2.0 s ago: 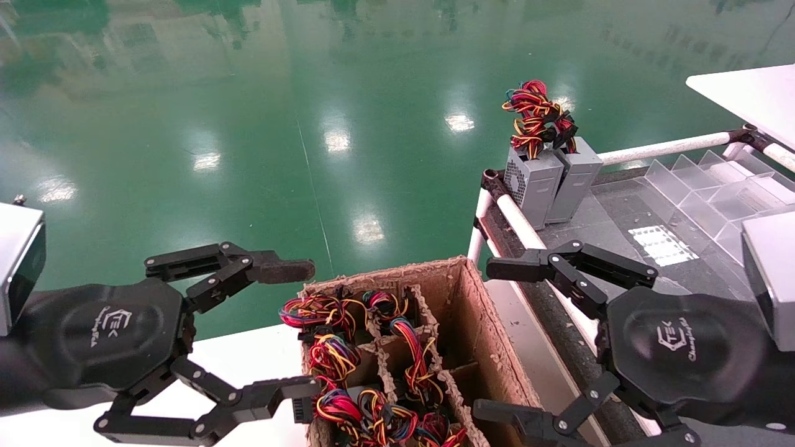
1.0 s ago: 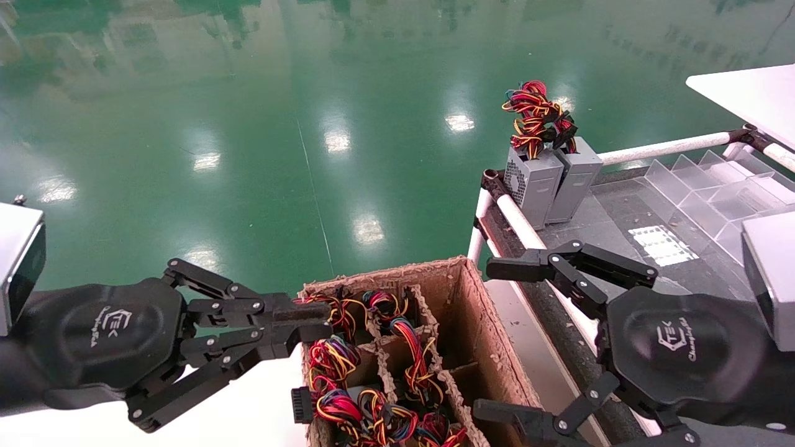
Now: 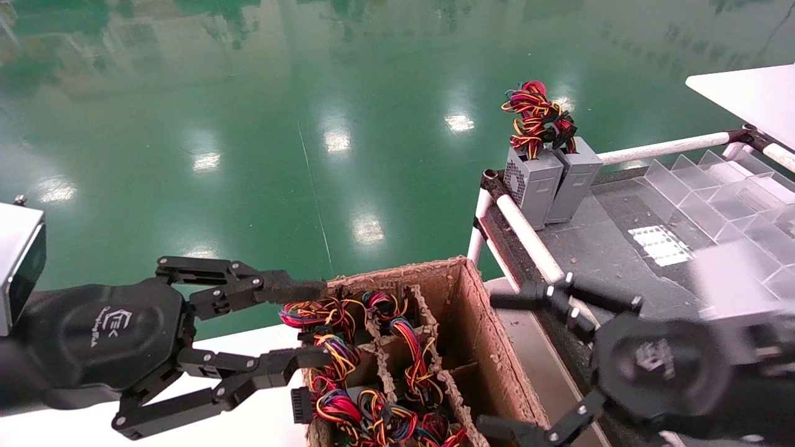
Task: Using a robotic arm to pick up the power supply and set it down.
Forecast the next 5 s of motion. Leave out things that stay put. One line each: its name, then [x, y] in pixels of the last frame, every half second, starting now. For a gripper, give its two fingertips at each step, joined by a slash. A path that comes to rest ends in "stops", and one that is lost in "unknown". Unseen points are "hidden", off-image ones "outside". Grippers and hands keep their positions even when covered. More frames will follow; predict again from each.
gray power supply with colored cables: hidden hidden hidden hidden hidden hidden hidden hidden [375, 437] [454, 334] [519, 304]
robot's left gripper: [328, 344]/[328, 302] [317, 375]/[318, 279] [304, 397]/[308, 265] stops
robot's right gripper: [480, 419]/[488, 322] outside/[467, 389] outside outside outside outside outside outside outside [474, 287]/[475, 278] [615, 171]/[617, 165]

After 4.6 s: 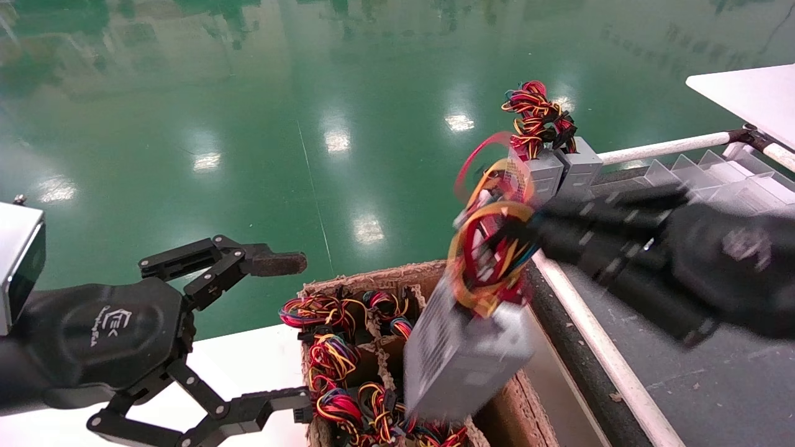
gray power supply with colored cables: [472, 310] [531, 302] [590, 294] [650, 286] [607, 247] [582, 222] [576, 207] [559, 199] [551, 195] stops
robot's right gripper: [500, 252]/[502, 243] [644, 166]/[647, 160] [724, 198]/[727, 193] [669, 221]/[671, 217] [613, 195]/[616, 191] [583, 167]/[586, 163] [574, 145]/[578, 142] [550, 130]/[554, 127] [536, 134]/[539, 131] [530, 138]/[537, 131] [534, 148]/[553, 130]

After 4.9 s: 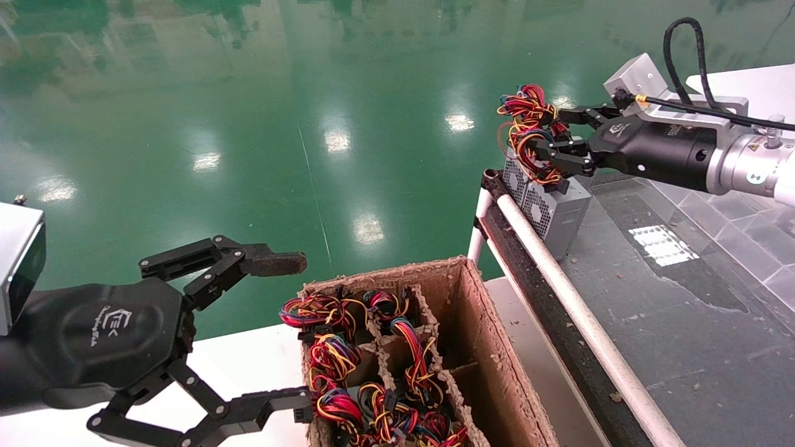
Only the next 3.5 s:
robot's right gripper: [533, 146]/[549, 130] [544, 158]/[572, 131] [559, 119]/[595, 86] [557, 115]/[592, 76] [539, 155]/[570, 108] [514, 227]/[537, 165] [486, 359]/[496, 262] unknown

